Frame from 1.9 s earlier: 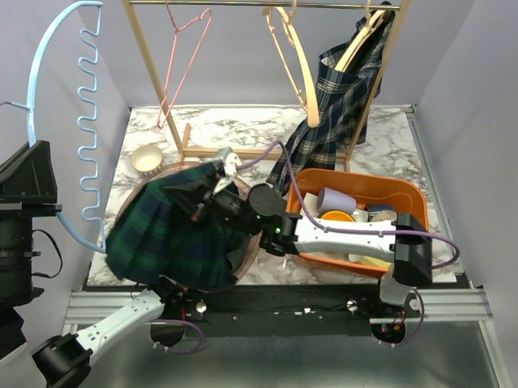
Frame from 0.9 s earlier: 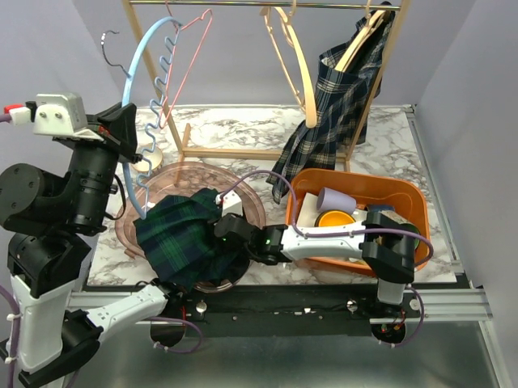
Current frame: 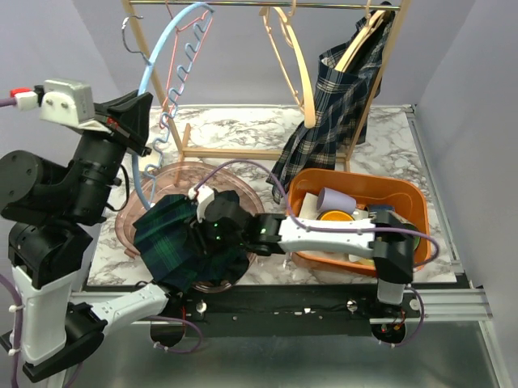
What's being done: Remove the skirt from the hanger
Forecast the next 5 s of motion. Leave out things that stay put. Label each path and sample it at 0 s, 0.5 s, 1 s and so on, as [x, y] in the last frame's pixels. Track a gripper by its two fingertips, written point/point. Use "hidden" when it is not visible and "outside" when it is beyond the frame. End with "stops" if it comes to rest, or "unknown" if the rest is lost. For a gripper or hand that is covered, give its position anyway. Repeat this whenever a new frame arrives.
light blue wavy hanger: [163, 99] [194, 109] [210, 87] [214, 78] [218, 68] [224, 62] stops
robot's left gripper: [148, 90]/[150, 90] [187, 90]/[188, 90] [210, 66]/[212, 66] [219, 48]/[221, 48] [213, 32]/[214, 32] [220, 39]/[222, 39] [204, 45]/[241, 51] [196, 66]/[233, 75] [193, 99]/[227, 110] [192, 118]/[225, 128] [185, 118]/[219, 128]
robot's right gripper: [183, 244]/[193, 236] [192, 245]/[213, 228] [222, 241]/[239, 220] [248, 239]/[257, 215] [257, 236]/[265, 213] [254, 235]/[264, 212] [257, 214]/[276, 195] [294, 152]/[326, 139] [312, 85]/[347, 83] [319, 70]/[355, 79] [318, 92]/[346, 97]

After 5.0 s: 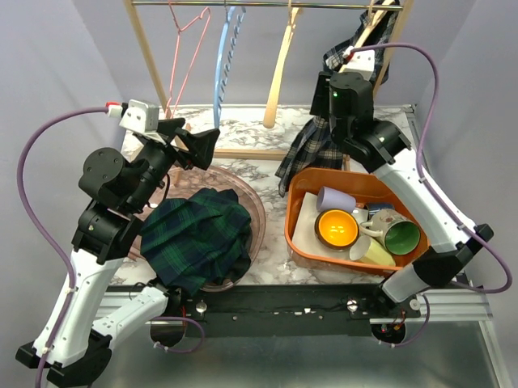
navy and white plaid skirt: [337, 105] [335, 106] [331, 109] [328, 118] [326, 121] [325, 128] [327, 122] [333, 123] [335, 130] [346, 158] [350, 170]
beige plastic hanger: [358, 50] [358, 53] [352, 51] [349, 51] [346, 52] [345, 56] [348, 50] [355, 53] [354, 60] [359, 78] [362, 91]
robot's left gripper: [185, 118]/[218, 127] [178, 117]/[212, 125] [178, 118]/[213, 126] [181, 116]/[215, 124] [192, 108]/[224, 117] [196, 106]/[228, 115] [199, 105]/[230, 114] [197, 97]/[229, 107] [200, 86]/[232, 96] [217, 78]/[244, 91] [243, 58]/[272, 83]
robot's right gripper: [320, 93]/[348, 98] [329, 93]/[358, 97] [331, 88]/[343, 89] [335, 80]/[346, 81] [335, 80]/[346, 80] [338, 76]/[349, 76] [342, 65]/[353, 66] [352, 72]/[362, 73] [352, 83]/[362, 83] [370, 111]/[379, 110] [382, 132]/[390, 129]

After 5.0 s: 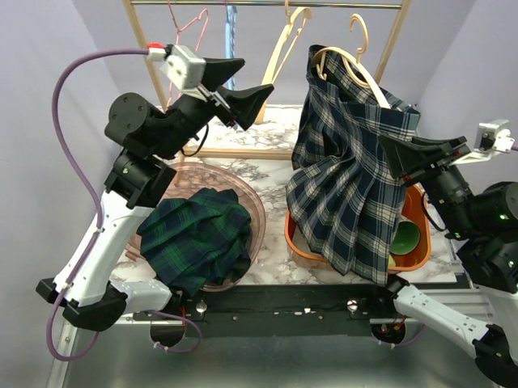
navy and white plaid skirt: [350, 170] [356, 174] [360, 180] [362, 186] [361, 196] [360, 183] [365, 181] [365, 179] [366, 185] [348, 187] [310, 160]
beige plastic hanger: [362, 91] [348, 109] [344, 116] [345, 122] [342, 131] [345, 111] [356, 96] [357, 91] [370, 60] [278, 23] [216, 28]
robot's left gripper: [243, 58]/[272, 83] [294, 59]/[319, 96] [304, 61]/[323, 93] [303, 63]/[319, 94] [311, 81]/[311, 82] [307, 61]/[307, 61] [307, 48]/[307, 48] [303, 48]/[303, 48] [293, 45]/[293, 45] [228, 6]/[228, 6] [223, 51]/[224, 51]
robot's right gripper: [382, 132]/[390, 129] [387, 156]/[393, 151] [386, 166]/[391, 159] [389, 174]/[393, 166] [396, 180]/[400, 171] [379, 187]/[396, 169] [405, 181]/[406, 181] [407, 179]/[410, 177] [419, 180]/[419, 180] [375, 163]/[376, 163] [331, 117]/[331, 117]

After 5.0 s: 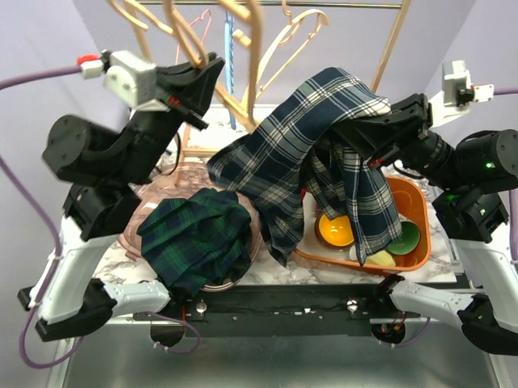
navy and white plaid skirt: [308, 158] [283, 182] [223, 175] [200, 196] [194, 230] [193, 238] [193, 236] [193, 234] stops
beige plastic hanger: [212, 28] [57, 145] [42, 213] [46, 239] [50, 247] [57, 243] [58, 236] [59, 236] [67, 228] [93, 214] [160, 201]
robot's left gripper: [219, 55]/[220, 55] [153, 104]/[154, 105] [133, 158]/[133, 158] [132, 183]/[133, 183] [135, 185]/[135, 185] [148, 169]/[149, 169] [146, 161]/[146, 161] [144, 160]/[144, 160] [137, 153]/[138, 153] [160, 143]/[161, 143] [175, 129]/[175, 130]
robot's right gripper: [331, 115]/[332, 115] [292, 102]/[292, 102] [215, 93]/[215, 93] [169, 119]/[169, 119] [178, 186]/[178, 186] [200, 207]/[200, 207] [198, 207]/[218, 192] [189, 201]/[203, 184] [187, 226]/[194, 214] [198, 232]/[207, 225] [207, 206]/[226, 188]

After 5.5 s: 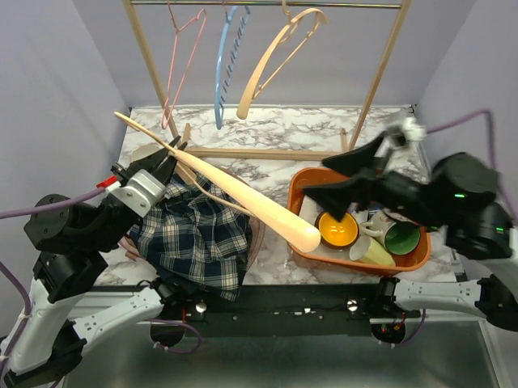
beige plastic hanger: [227, 188] [255, 194] [257, 191] [268, 185] [300, 167] [343, 126] [360, 61] [348, 55] [339, 58] [343, 55] [344, 58]
robot's left gripper: [187, 139]/[188, 140] [203, 156]/[204, 157] [199, 160]/[199, 161] [201, 155]/[209, 168] [184, 134]/[216, 166] [189, 146]/[224, 168] [190, 145]/[225, 167] [192, 147]/[227, 170] [196, 148]/[230, 171] [196, 146]/[231, 167] [200, 148]/[234, 165]
robot's right gripper: [299, 186]/[317, 160] [363, 161]/[374, 120] [270, 206]/[282, 172] [285, 197]/[289, 190] [315, 184]/[321, 179] [351, 140]/[360, 138] [356, 79]/[366, 79] [343, 66]/[352, 67] [335, 73]/[345, 74] [346, 99]/[384, 100] [344, 163]/[373, 157]

